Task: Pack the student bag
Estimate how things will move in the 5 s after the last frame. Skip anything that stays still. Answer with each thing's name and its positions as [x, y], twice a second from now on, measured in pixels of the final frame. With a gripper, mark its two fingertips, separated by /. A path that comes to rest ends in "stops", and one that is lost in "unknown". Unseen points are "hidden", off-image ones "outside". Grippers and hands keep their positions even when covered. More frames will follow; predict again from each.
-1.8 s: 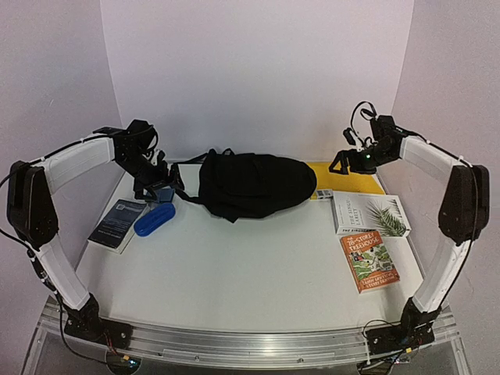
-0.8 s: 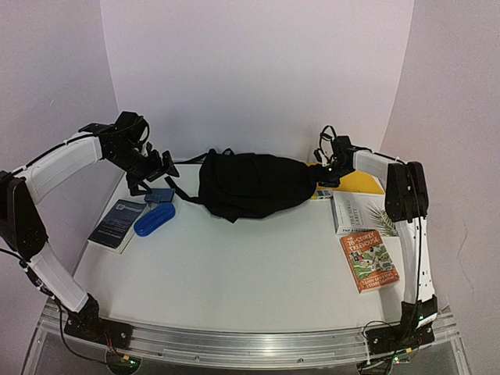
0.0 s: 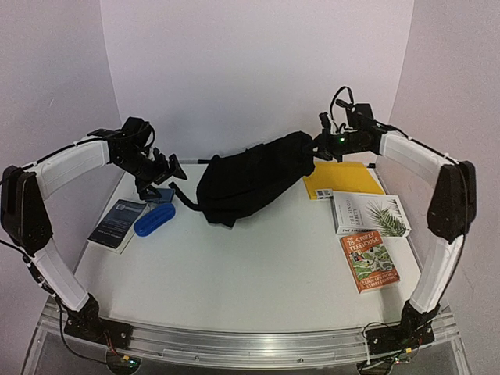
black backpack: [250, 180] [243, 201] [238, 214] [243, 214] [248, 213] [247, 217] [245, 220] [248, 219] [250, 218] stops
robot's left gripper: [162, 195]/[186, 177] [169, 204]/[192, 186] [171, 225]/[194, 206] [190, 238]/[204, 227] [208, 222]/[209, 221] [194, 227]/[209, 215] [190, 241]/[205, 226] [202, 234]/[203, 234] [207, 223]/[207, 222] stops
robot's right gripper: [300, 153]/[300, 153] [283, 225]/[295, 227] [293, 189]/[307, 186] [284, 210]/[295, 212] [292, 226]/[301, 229] [290, 235]/[298, 236] [283, 209]/[294, 206] [262, 216]/[272, 214] [244, 219]/[250, 220] [224, 238]/[229, 239] [217, 240]/[221, 242]

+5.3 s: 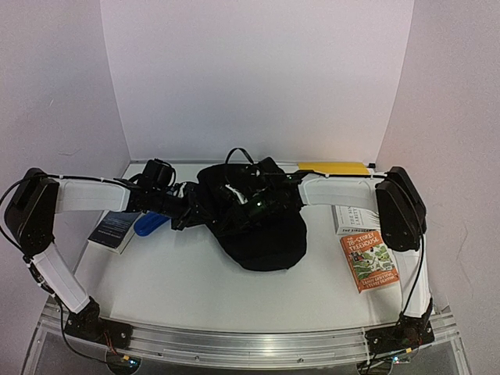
black backpack: [252, 216] [254, 216] [255, 214] [254, 212] [251, 210] [251, 210] [245, 208] [238, 207] [241, 210] stops
robot's left gripper: [212, 219]/[212, 218] [209, 223]/[219, 213] [213, 220]/[213, 219] [206, 212]/[208, 211] [204, 241]/[218, 228] [223, 240]/[226, 238] [210, 232]/[210, 232] [201, 230]/[215, 219] [217, 224]/[236, 219] [240, 237]/[257, 243] [252, 250]/[260, 259]
robot's right gripper: [217, 239]/[217, 239] [217, 239]/[217, 239] [232, 252]/[232, 252] [258, 265]/[258, 265] [238, 248]/[238, 248] [238, 251]/[238, 251] [276, 246]/[276, 246] [275, 249]/[275, 249] [270, 243]/[270, 243] [274, 239]/[274, 239] [275, 239]/[275, 239]

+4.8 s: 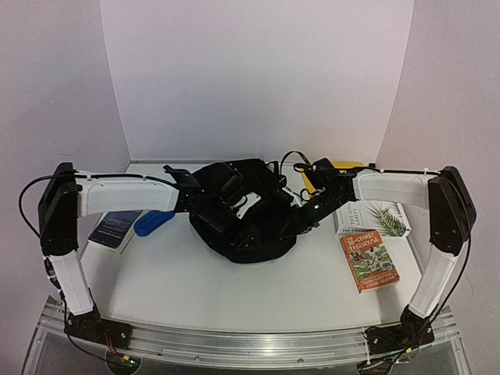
black backpack: [241, 210] [241, 213] [240, 217] [239, 220] [238, 224] [238, 228] [236, 234] stops
robot's left gripper: [245, 236]/[259, 247] [251, 258]/[251, 258] [224, 257]/[227, 260] [250, 240]/[270, 264] [265, 259]/[265, 259] [255, 268]/[255, 268] [244, 278]/[244, 279] [239, 236]/[254, 249] [205, 262]/[218, 278] [220, 279]/[222, 282] [228, 254]/[228, 254]
robot's right gripper: [275, 238]/[275, 238] [283, 238]/[283, 238] [305, 230]/[305, 230] [294, 235]/[294, 235] [298, 232]/[298, 232] [299, 220]/[299, 220] [309, 199]/[309, 199] [303, 196]/[313, 198] [282, 237]/[292, 236] [281, 244]/[292, 243] [286, 234]/[291, 227]

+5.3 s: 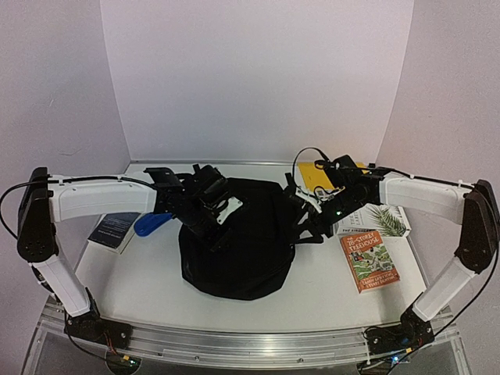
black backpack: [238, 237] [238, 237] [238, 237] [239, 237] [243, 234] [243, 234] [243, 234] [243, 233] [248, 230] stops
robot's left gripper: [225, 245]/[230, 249] [211, 243]/[224, 248] [211, 242]/[223, 247] [208, 238]/[220, 244] [208, 233]/[225, 240] [219, 240]/[236, 246] [221, 245]/[236, 252] [226, 191]/[227, 191] [213, 198]/[221, 199] [206, 207]/[220, 208] [193, 194]/[219, 195]
robot's right gripper: [290, 243]/[289, 232] [283, 270]/[278, 257] [281, 273]/[277, 264] [274, 255]/[274, 255] [286, 219]/[286, 219] [286, 221]/[286, 221] [290, 220]/[290, 220] [293, 211]/[293, 211] [289, 212]/[289, 212] [285, 216]/[288, 215] [282, 207]/[303, 203]

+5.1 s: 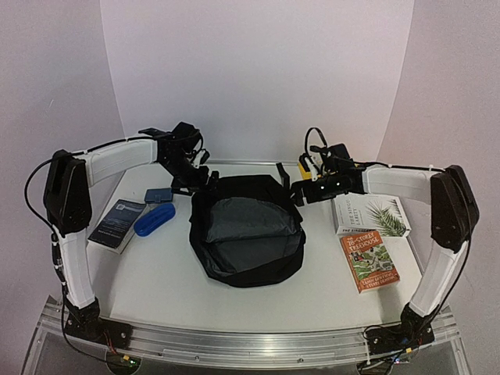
black backpack: [247, 230] [244, 227] [240, 224] stops
yellow folder: [341, 180] [341, 180] [341, 180] [341, 180] [341, 180] [346, 179] [353, 177] [355, 169] [352, 173] [349, 178] [349, 178]
robot's left gripper: [193, 194]/[219, 194] [207, 226]/[223, 226] [198, 219]/[220, 216] [193, 201]/[220, 197] [187, 198]/[215, 194] [186, 199]/[214, 196] [187, 196]/[215, 192] [189, 183]/[217, 178] [194, 171]/[222, 165] [198, 170]/[225, 162] [193, 179]/[221, 171]
robot's right gripper: [283, 202]/[303, 197] [277, 219]/[288, 216] [271, 223]/[284, 220] [288, 171]/[307, 165] [294, 192]/[309, 184] [307, 192]/[316, 187] [316, 181]/[323, 175] [320, 170]/[320, 170] [324, 149]/[324, 149] [302, 179]/[318, 168] [301, 187]/[317, 178]

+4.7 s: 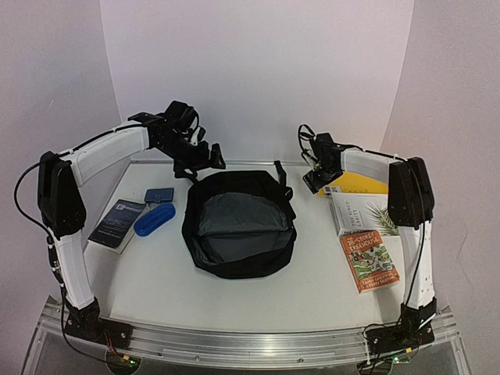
yellow folder: [349, 178] [349, 178] [351, 177] [352, 175] [353, 173] [359, 163] [314, 154] [265, 144] [244, 200] [243, 241] [243, 241]
robot's left gripper: [198, 174]/[225, 166] [192, 176]/[220, 168] [192, 175]/[219, 168] [192, 175]/[219, 168] [192, 172]/[219, 166] [194, 165]/[221, 158] [194, 156]/[222, 147] [175, 153]/[199, 136] [164, 160]/[187, 142] [188, 188]/[209, 174] [191, 189]/[212, 177]
robot's right gripper: [303, 189]/[319, 178] [302, 190]/[317, 181] [315, 191]/[326, 184] [323, 180]/[330, 174] [333, 174]/[333, 174] [345, 154]/[345, 154] [325, 135]/[325, 135] [296, 123]/[296, 123] [281, 257]/[279, 219] [300, 280]/[299, 246] [295, 250]/[303, 251]

